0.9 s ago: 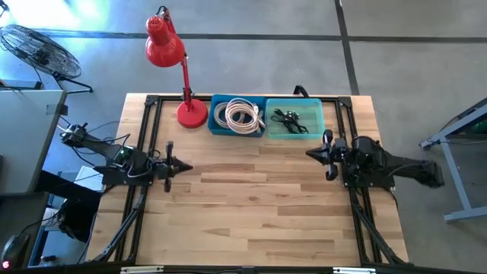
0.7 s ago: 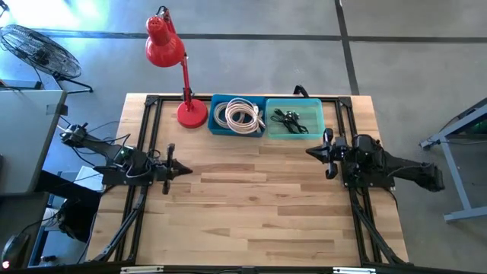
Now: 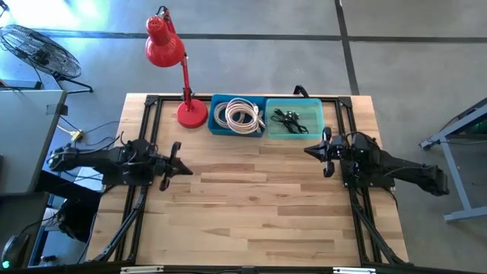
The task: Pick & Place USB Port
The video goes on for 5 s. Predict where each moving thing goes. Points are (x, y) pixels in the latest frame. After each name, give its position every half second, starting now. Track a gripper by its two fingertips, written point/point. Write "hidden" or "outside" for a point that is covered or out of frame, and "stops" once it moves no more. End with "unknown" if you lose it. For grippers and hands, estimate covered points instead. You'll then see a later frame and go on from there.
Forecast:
robot's left gripper: (193, 176)/(193, 176) (195, 168)/(195, 168) (197, 161)/(197, 161) stops

